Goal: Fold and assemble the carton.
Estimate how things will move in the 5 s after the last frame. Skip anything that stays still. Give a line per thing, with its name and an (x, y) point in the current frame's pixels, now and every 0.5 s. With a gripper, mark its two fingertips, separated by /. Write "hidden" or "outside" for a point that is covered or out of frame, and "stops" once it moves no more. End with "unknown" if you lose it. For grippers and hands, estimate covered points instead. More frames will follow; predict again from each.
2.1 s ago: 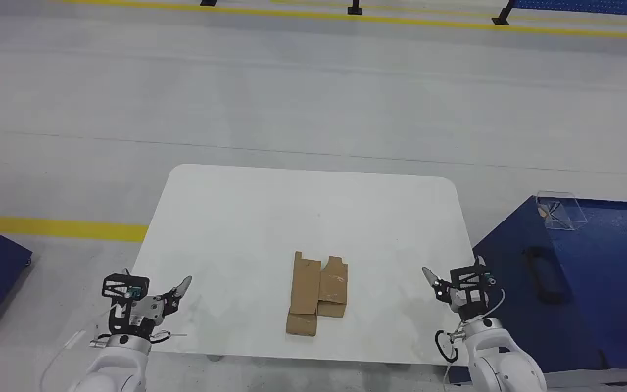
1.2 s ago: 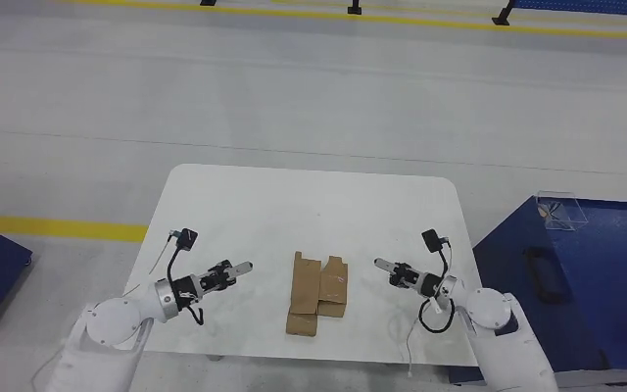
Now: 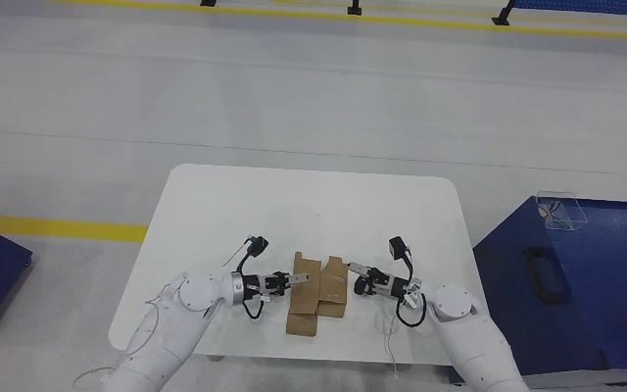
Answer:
brown cardboard carton: (316, 292) (321, 292) (321, 284) (323, 277) (333, 277) (342, 276) (338, 268) (330, 257) (369, 262) (315, 241) (313, 278)
robot's left gripper: (287, 283)/(308, 276) (298, 292)/(315, 287) (313, 282)/(313, 282) (315, 281)/(315, 281) (319, 286)/(319, 286) (273, 272)/(263, 254) (266, 273)/(256, 253) stops
robot's right gripper: (349, 263)/(355, 284) (347, 264)/(353, 284) (358, 253)/(357, 274) (367, 258)/(351, 274) (343, 267)/(342, 269) (357, 260)/(357, 261) (357, 244)/(357, 244) (363, 251)/(362, 250) (382, 219)/(381, 220) (288, 253)/(288, 254) (301, 242)/(301, 242)

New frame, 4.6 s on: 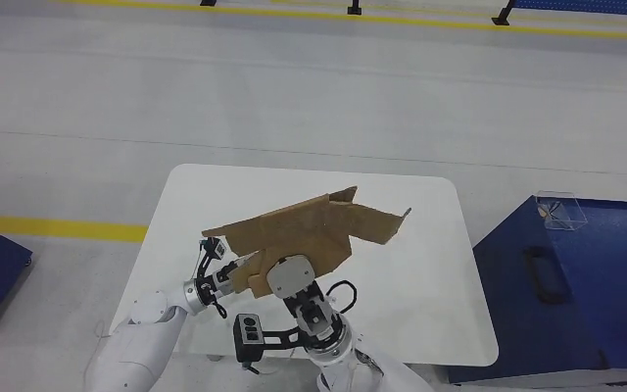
brown cardboard carton: (304, 237) (315, 288) (331, 310) (345, 292) (354, 246) (377, 149) (365, 193) (353, 237) (341, 280) stops
robot's left gripper: (266, 273)/(256, 253) (266, 273)/(256, 253) (266, 273)/(256, 253) (266, 273)/(256, 253) (266, 273)/(256, 253) (266, 273)/(256, 253) (266, 273)/(256, 253) (266, 273)/(256, 253) (266, 273)/(256, 253) (266, 273)/(256, 253) (246, 260)/(204, 236)
robot's right gripper: (283, 255)/(283, 255) (320, 241)/(319, 242) (388, 325)/(386, 323) (389, 313)/(388, 311) (392, 232)/(393, 231) (390, 181)/(390, 180) (362, 248)/(362, 248) (441, 291)/(442, 290) (378, 296)/(378, 295) (364, 283)/(364, 282) (372, 260)/(371, 260)

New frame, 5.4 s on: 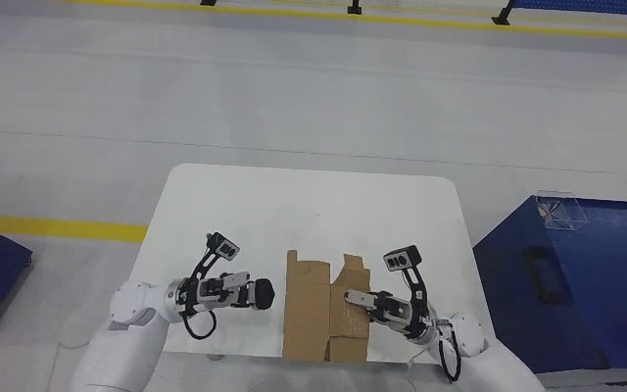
brown cardboard carton: (326, 309) (303, 321) (297, 310) (300, 287) (303, 264) (306, 277) (302, 314) (298, 345) (295, 357) stops
robot's left gripper: (275, 293)/(245, 276) (285, 312)/(283, 312) (266, 281)/(266, 280) (277, 258)/(276, 258) (285, 260)/(284, 260) (256, 234)/(208, 230) (256, 240)/(191, 228) (286, 273)/(232, 254) (310, 293)/(270, 270) (320, 309)/(299, 287) (325, 310)/(309, 293)
robot's right gripper: (345, 294)/(344, 294) (322, 299)/(321, 299) (365, 298)/(331, 282) (355, 326)/(330, 274) (326, 305)/(317, 283) (331, 287)/(330, 287) (320, 348)/(320, 347) (319, 374)/(319, 373) (318, 384)/(318, 383) (319, 386)/(319, 385) outside

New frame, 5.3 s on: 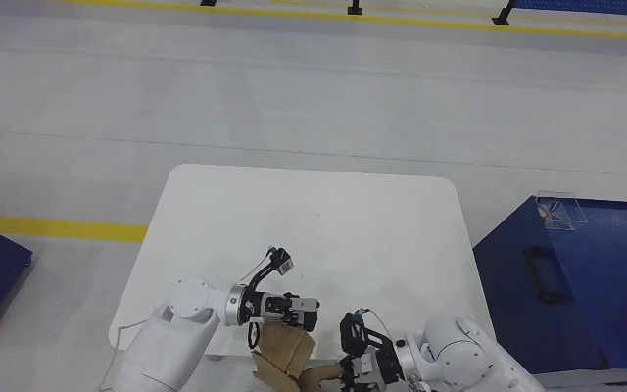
brown cardboard carton: (293, 362) (295, 353) (305, 340) (313, 323) (319, 315) (322, 317) (316, 319) (311, 323) (312, 313) (316, 271) (317, 277)
robot's left gripper: (320, 317)/(318, 303) (300, 299)/(289, 288) (303, 302)/(279, 286) (298, 297)/(267, 278) (266, 289)/(284, 311) (253, 300)/(293, 322) (287, 307)/(309, 315) (304, 314)/(305, 314) (310, 320)/(310, 320) (328, 299)/(328, 298) (328, 301)/(328, 300)
robot's right gripper: (318, 388)/(318, 387) (327, 370)/(327, 369) (329, 354)/(330, 353) (334, 346)/(334, 346) (344, 328)/(344, 328) (341, 335)/(341, 335) (335, 338)/(335, 337) (335, 341)/(339, 320) (363, 322)/(370, 279) (370, 294)/(383, 264) (347, 302)/(375, 275)

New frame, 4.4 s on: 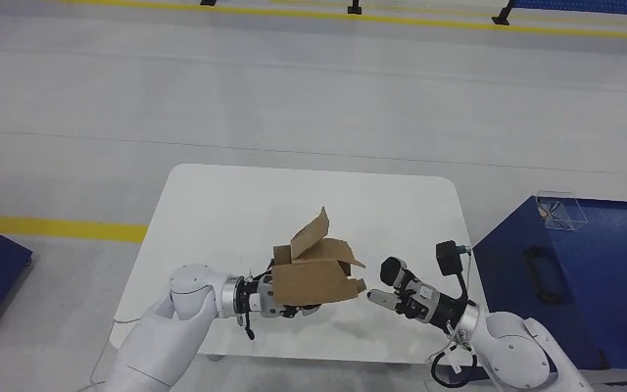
brown cardboard carton: (315, 269) (317, 278) (315, 273) (317, 281) (320, 288) (322, 293) (322, 295) (323, 297) (311, 277) (313, 278) (316, 282)
robot's left gripper: (326, 296)/(326, 296) (329, 302)/(329, 301) (328, 297)/(328, 296) (328, 292)/(328, 292) (329, 303)/(329, 302) (335, 329)/(335, 329) (333, 316)/(333, 316) (334, 317)/(334, 316) (330, 305)/(330, 304) (329, 295)/(329, 295) (329, 297)/(329, 297)
robot's right gripper: (369, 296)/(382, 265) (357, 292)/(386, 267) (344, 293)/(370, 269) (345, 299)/(371, 269) (357, 281)/(381, 261) (344, 282)/(371, 262) (367, 270)/(387, 250) (338, 286)/(363, 266) (349, 278)/(372, 259) (342, 288)/(372, 266) (340, 281)/(376, 257)

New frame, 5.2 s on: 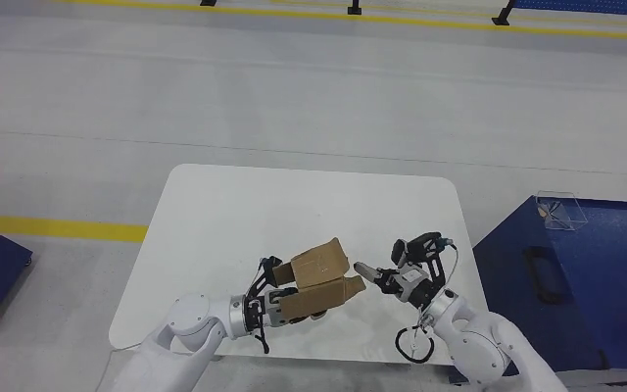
robot's right gripper: (353, 267)/(394, 246) (339, 269)/(387, 244) (330, 276)/(378, 248) (355, 275)/(397, 259) (351, 279)/(379, 262) (350, 277)/(379, 258) (344, 279)/(375, 258) (343, 283)/(376, 261) (354, 275)/(384, 257) (345, 283)/(372, 265) (406, 246)/(427, 238)

